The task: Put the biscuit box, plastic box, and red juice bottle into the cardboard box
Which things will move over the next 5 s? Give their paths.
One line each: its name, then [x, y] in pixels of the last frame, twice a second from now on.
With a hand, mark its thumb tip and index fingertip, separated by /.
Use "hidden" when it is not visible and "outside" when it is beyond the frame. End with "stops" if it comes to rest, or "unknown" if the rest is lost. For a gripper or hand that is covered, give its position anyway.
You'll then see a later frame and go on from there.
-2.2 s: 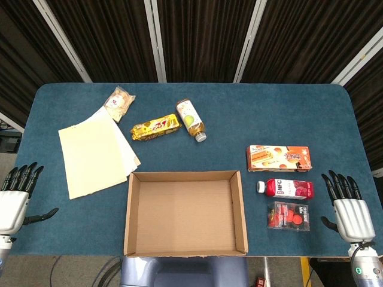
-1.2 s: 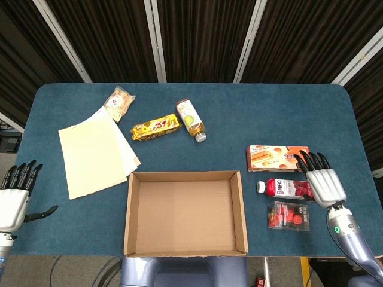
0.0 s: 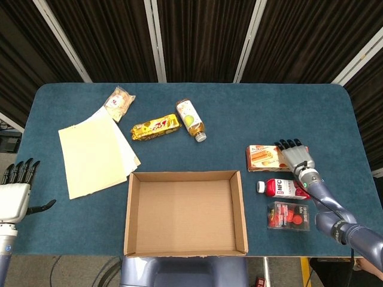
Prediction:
orange biscuit box: [278, 158] [270, 157] [261, 154] [258, 160] [247, 186] [218, 205] [207, 204] [210, 198] stops
left robot hand: [56, 200]/[39, 161] [52, 201]/[35, 162] [51, 205]/[34, 164] [54, 209]/[39, 167] [58, 215]/[46, 171] [59, 216]/[47, 172] [57, 213]/[45, 170] [58, 213]/[46, 170] [61, 212]/[48, 169] stops
right robot hand: [284, 168]/[275, 143] [277, 166]/[267, 143] [270, 164]/[257, 138] [267, 171]/[251, 142] [255, 197]/[240, 167] [224, 216]/[210, 188] [207, 216]/[193, 186] [220, 203]/[206, 168] [273, 184]/[257, 141] [312, 192]/[297, 146] [322, 219]/[307, 176]

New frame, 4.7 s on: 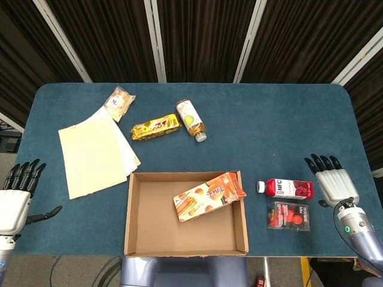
orange biscuit box: [209, 197] [209, 197] [209, 197] [209, 197] [209, 197] [209, 197] [209, 197] [203, 201] [200, 203] stops
clear plastic box with red contents: [288, 216] [288, 216] [288, 216] [287, 215] [284, 213] [282, 205] [275, 188] [243, 193] [212, 199] [215, 201] [216, 200]
red juice bottle: [285, 189] [285, 189] [285, 189] [283, 183] stops
left robot hand: [62, 207]/[45, 164] [63, 214]/[48, 169] [64, 217]/[53, 172] [65, 215]/[54, 171] [62, 212]/[49, 168] [59, 212]/[46, 167] stops
right robot hand: [319, 202]/[305, 158] [324, 231]/[308, 187] [309, 242]/[296, 201] [299, 229]/[286, 194] [297, 221]/[286, 195] [296, 214]/[282, 186] [288, 194]/[276, 167] [255, 197]/[243, 170] [222, 202]/[208, 175] [212, 207]/[198, 175] [231, 195]/[217, 159]

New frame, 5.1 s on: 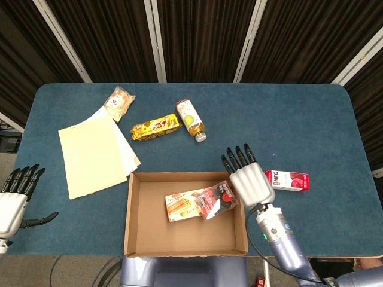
red juice bottle: [282, 181] [282, 181] [282, 181] [282, 181] [282, 177] [271, 168] [245, 159] [211, 185] [197, 202] [179, 214] [167, 237]
left robot hand: [58, 213]/[45, 169] [64, 212]/[51, 169] [66, 212]/[54, 170] [66, 212]/[55, 170] [65, 213]/[53, 171] [64, 213]/[52, 171] [63, 213]/[51, 171] [66, 216]/[56, 173] stops
right robot hand: [236, 191]/[222, 155] [296, 178]/[281, 141] [297, 192]/[280, 155] [292, 195]/[276, 164] [288, 186]/[273, 163] [276, 178]/[260, 155] [248, 171]/[231, 147] [211, 199]/[193, 177] [195, 215]/[169, 183] [199, 205]/[176, 171] [220, 185]/[200, 148]

